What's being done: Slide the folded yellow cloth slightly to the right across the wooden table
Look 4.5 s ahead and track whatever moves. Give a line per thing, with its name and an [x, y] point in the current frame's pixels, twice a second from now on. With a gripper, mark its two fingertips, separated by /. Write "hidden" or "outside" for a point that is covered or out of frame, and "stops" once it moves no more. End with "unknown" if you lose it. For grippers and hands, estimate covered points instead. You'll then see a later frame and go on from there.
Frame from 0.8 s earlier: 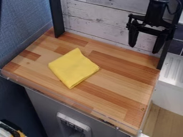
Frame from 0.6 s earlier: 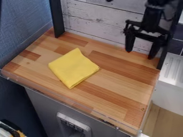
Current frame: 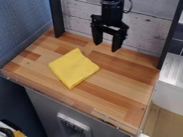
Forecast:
folded yellow cloth: [73, 68] [73, 68] [73, 68] [73, 68] [73, 68] [73, 68] [74, 67] [76, 67] [81, 65] [85, 64]
black robot gripper: [97, 44]/[114, 51] [84, 43]/[97, 50] [80, 46]/[88, 50] [76, 51]/[79, 52] [74, 61]/[77, 62] [75, 67]/[77, 68] [76, 69]/[79, 70] [78, 70]/[81, 71] [83, 68]/[86, 69] [88, 67]/[91, 68]

